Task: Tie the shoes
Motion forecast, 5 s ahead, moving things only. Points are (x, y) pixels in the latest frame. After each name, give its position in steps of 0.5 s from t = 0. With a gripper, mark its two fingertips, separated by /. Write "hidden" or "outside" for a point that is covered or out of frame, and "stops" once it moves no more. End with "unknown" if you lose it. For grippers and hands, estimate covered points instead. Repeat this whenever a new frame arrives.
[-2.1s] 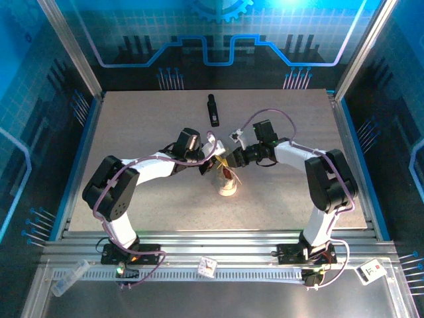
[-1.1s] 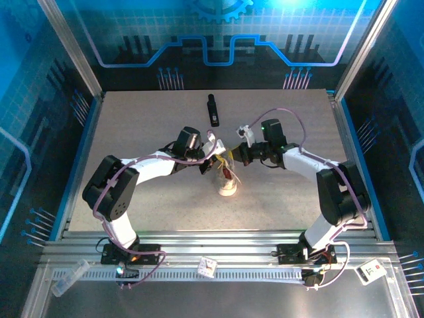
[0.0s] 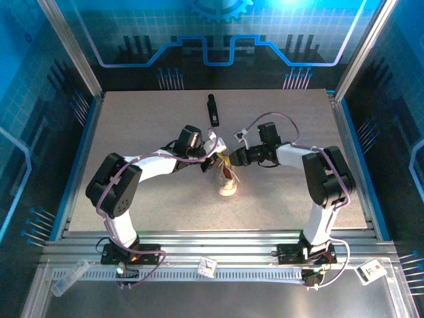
robot's left gripper: (223, 159)/(223, 159) (224, 159)/(224, 160) (224, 159)/(224, 160) (224, 159)/(224, 160) (224, 159)/(224, 160) (224, 158)/(225, 160) (217, 146)/(222, 156) (207, 146)/(212, 160) (213, 150)/(215, 159) (217, 167)/(217, 167) (234, 166)/(235, 168)
robot's right gripper: (226, 160)/(228, 159) (231, 156)/(231, 156) (232, 154)/(233, 153) (229, 155)/(231, 155) (226, 158)/(228, 157) (227, 158)/(227, 158) (229, 157)/(229, 157) (227, 155)/(227, 155) (228, 156)/(228, 156) (227, 151)/(227, 151) (219, 151)/(219, 151)

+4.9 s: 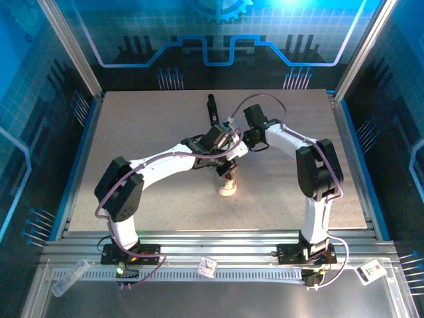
robot's left gripper: (234, 166)/(234, 166) (226, 161)/(233, 169) (211, 141)/(218, 147) (218, 149)/(225, 152) (223, 153)/(223, 153) (223, 150)/(223, 150) (214, 153)/(214, 153) (213, 154)/(213, 154) (210, 158)/(210, 158) (208, 160)/(208, 160) (203, 161)/(205, 160)
robot's right gripper: (219, 151)/(219, 151) (220, 150)/(222, 149) (228, 149)/(234, 147) (233, 170)/(240, 168) (233, 169)/(234, 169) (236, 167)/(236, 167) (246, 173)/(246, 173) (248, 175)/(248, 175) (248, 165)/(248, 165) (249, 156)/(249, 156) (248, 155)/(249, 155)

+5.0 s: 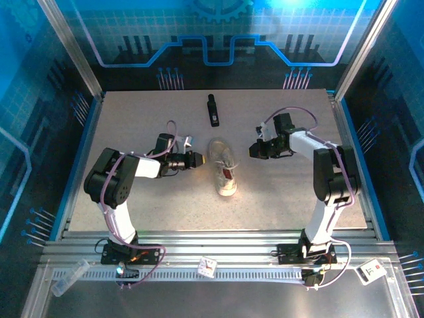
robot's left gripper: (203, 161)/(205, 160) (203, 154)/(207, 154) (216, 151)/(221, 156) (219, 151)/(222, 162) (223, 152)/(223, 164) (225, 154)/(226, 164) (225, 160)/(226, 165) (223, 157)/(223, 158) stops
robot's right gripper: (248, 155)/(249, 155) (239, 164)/(246, 162) (235, 169)/(244, 167) (234, 162)/(234, 162) (232, 145)/(232, 145) (231, 147)/(231, 147) (231, 145)/(231, 145) (233, 149)/(239, 149) (225, 164)/(232, 164) (227, 165)/(229, 164) (230, 165)/(230, 165)

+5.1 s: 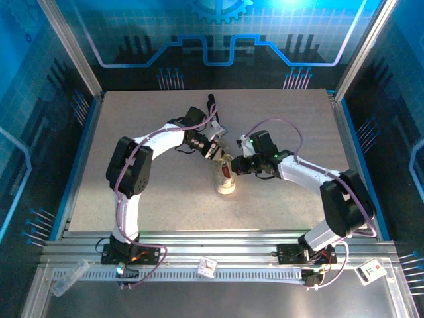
robot's left gripper: (222, 155)/(225, 157) (220, 154)/(225, 158) (216, 144)/(221, 150) (212, 156)/(216, 162) (217, 157)/(220, 164) (217, 162)/(218, 164) (213, 165)/(214, 166) (215, 160)/(217, 168) (217, 161)/(218, 169) (217, 165)/(217, 165) (208, 171)/(208, 171)
robot's right gripper: (232, 167)/(232, 167) (238, 176)/(239, 176) (236, 176)/(243, 175) (225, 156)/(232, 154) (223, 158)/(229, 156) (223, 160)/(228, 158) stops

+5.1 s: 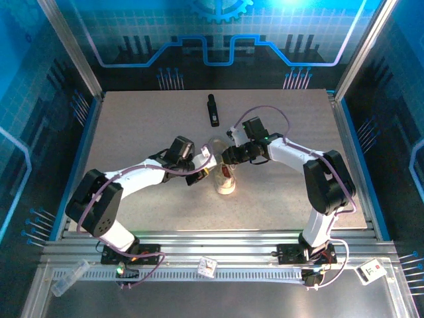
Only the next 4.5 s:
robot's left gripper: (206, 172)/(206, 172) (202, 167)/(206, 176) (195, 146)/(206, 150) (208, 157)/(217, 153) (217, 159)/(224, 154) (222, 157)/(222, 157) (222, 158)/(222, 158) stops
robot's right gripper: (223, 160)/(226, 159) (222, 158)/(229, 156) (243, 149)/(251, 151) (232, 162)/(238, 166) (229, 160)/(235, 165) (228, 155)/(233, 160) (226, 155)/(230, 160) (227, 154)/(232, 158) (224, 157)/(229, 162) (228, 158)/(229, 158)

